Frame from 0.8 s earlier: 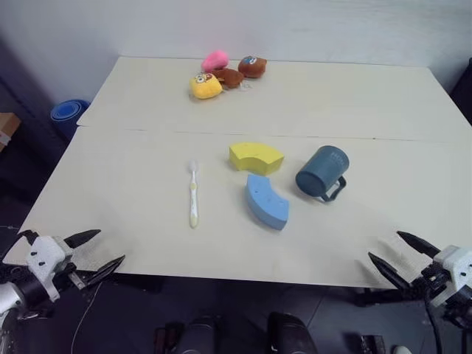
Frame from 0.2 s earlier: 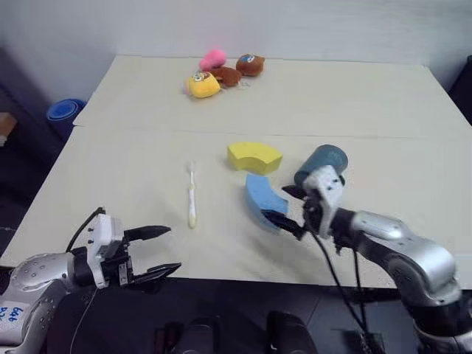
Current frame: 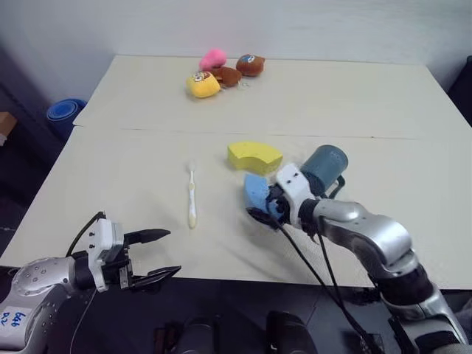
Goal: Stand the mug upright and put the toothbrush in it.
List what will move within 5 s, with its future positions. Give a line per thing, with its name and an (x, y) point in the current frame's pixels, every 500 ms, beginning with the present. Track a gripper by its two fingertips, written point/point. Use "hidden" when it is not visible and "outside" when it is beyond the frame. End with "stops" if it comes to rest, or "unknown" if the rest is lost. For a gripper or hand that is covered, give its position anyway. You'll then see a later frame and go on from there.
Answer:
blue curved foam block: (266, 201) (287, 164) (380, 178) (434, 187) (431, 186) (435, 189) (441, 193) (444, 199) (448, 206) stops
yellow curved foam block: (255, 157) (255, 157) (255, 157) (250, 157) (246, 156) (278, 134) (372, 125) (414, 173) (398, 180) stops
dark teal mug: (322, 172) (322, 172) (320, 170) (315, 169) (313, 168) (316, 169) (322, 170) (322, 170) (322, 170) (322, 170) (308, 171)
left gripper: (171, 232)/(181, 266) (176, 222)/(188, 256) (182, 216)/(194, 249) (179, 206)/(194, 236) (172, 195)/(191, 222) (173, 191)/(193, 217) (180, 193)/(198, 220) (186, 195)/(203, 223) (183, 196)/(199, 224) (181, 197)/(198, 225) (179, 197)/(196, 224)
right gripper: (246, 209)/(267, 187) (269, 184)/(294, 171) (364, 185)/(393, 168) (361, 175)/(382, 150) (271, 168)/(285, 142) (276, 149)/(293, 128) (363, 145)/(383, 125) (425, 195)/(450, 177) (370, 200)/(386, 191) (334, 194)/(340, 189) (319, 183)/(323, 179)

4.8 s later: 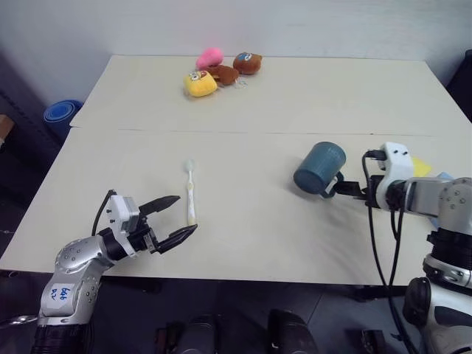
blue curved foam block: (448, 206) (442, 203) (437, 199) (433, 197) (437, 200) (444, 205) (446, 207) (448, 208) (449, 209) (446, 207) (444, 204)
yellow curved foam block: (398, 178) (394, 175) (390, 172) (387, 170) (391, 173) (398, 177) (401, 178) (403, 179) (405, 180) (402, 178) (400, 176)
dark teal mug: (322, 170) (288, 171) (254, 171) (232, 176) (244, 183) (251, 184) (253, 184) (254, 183) (254, 183) (251, 182) (249, 181)
white and yellow toothbrush: (192, 194) (188, 195) (184, 196) (181, 197) (184, 196) (190, 196) (193, 170) (196, 127) (199, 84) (251, 129) (264, 170)
left gripper: (181, 197)/(198, 225) (175, 196)/(194, 223) (170, 195)/(190, 220) (162, 194)/(183, 219) (148, 189)/(173, 207) (139, 179)/(166, 188) (170, 158)/(191, 163) (184, 122)/(198, 127) (199, 87)/(204, 90) (239, 106)/(249, 122) (245, 125)/(259, 150)
right gripper: (333, 187)/(336, 184) (300, 176)/(303, 172) (267, 165)/(270, 159) (246, 164)/(250, 157) (280, 201)/(285, 179) (315, 231)/(325, 193) (321, 236)/(334, 196) (320, 236)/(335, 196) (319, 235)/(336, 196) (324, 228)/(345, 191) (324, 225)/(349, 189)

